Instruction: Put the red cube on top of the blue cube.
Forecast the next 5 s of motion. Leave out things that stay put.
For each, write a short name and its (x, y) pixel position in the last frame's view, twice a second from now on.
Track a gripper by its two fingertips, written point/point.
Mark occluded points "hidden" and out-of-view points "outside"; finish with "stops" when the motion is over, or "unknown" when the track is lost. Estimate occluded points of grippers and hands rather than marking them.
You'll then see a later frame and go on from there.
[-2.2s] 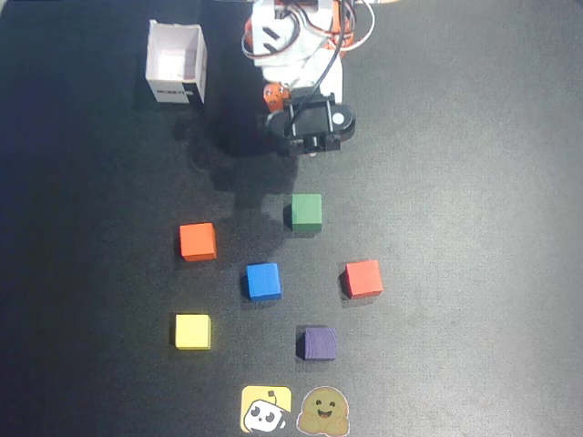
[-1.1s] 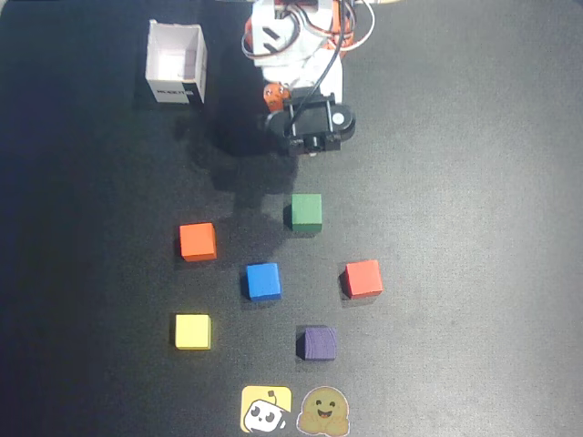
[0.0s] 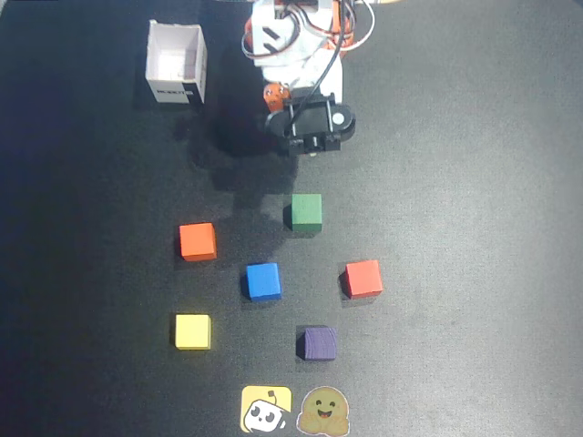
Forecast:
gripper: (300, 162)/(300, 162) (300, 162)/(300, 162) (300, 162)/(300, 162) (300, 162)/(300, 162) (300, 162)/(300, 162) (299, 162)/(299, 162) (301, 168)/(301, 167) (344, 190)/(339, 180) (370, 250)/(369, 234) (373, 286)/(372, 266) (381, 291)/(380, 269)

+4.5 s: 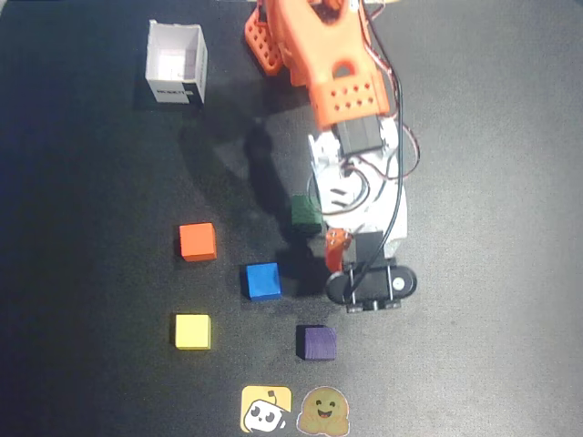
red cube: hidden hidden hidden (366, 278) (360, 272) (354, 267) (312, 258) (262, 249) (262, 260) (262, 272) (262, 276)
gripper: (373, 286)/(372, 266) (381, 291)/(380, 269) (386, 292)/(384, 270) (385, 291)/(384, 269) (386, 297)/(386, 280) (380, 292)/(380, 275) (317, 275)/(322, 258) (271, 275)/(274, 258) (268, 294)/(270, 276) (272, 298)/(274, 280) (272, 300)/(274, 282)

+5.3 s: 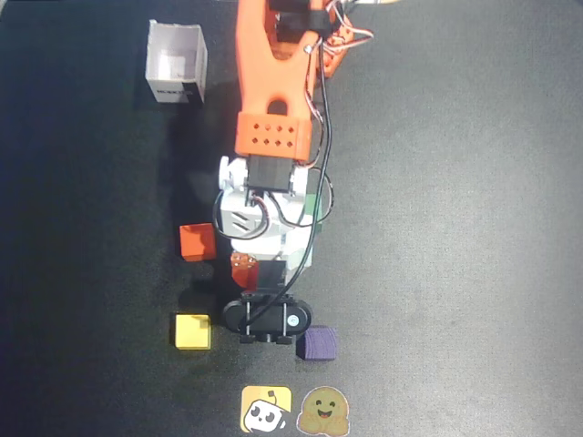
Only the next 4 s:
gripper: (272, 303)/(274, 285) (272, 301)/(274, 283) (272, 300)/(275, 279) (271, 301)/(276, 272) (276, 278)/(281, 252) (289, 220)/(289, 220) (309, 183)/(309, 183) (309, 162)/(309, 162) (310, 162)/(310, 162)

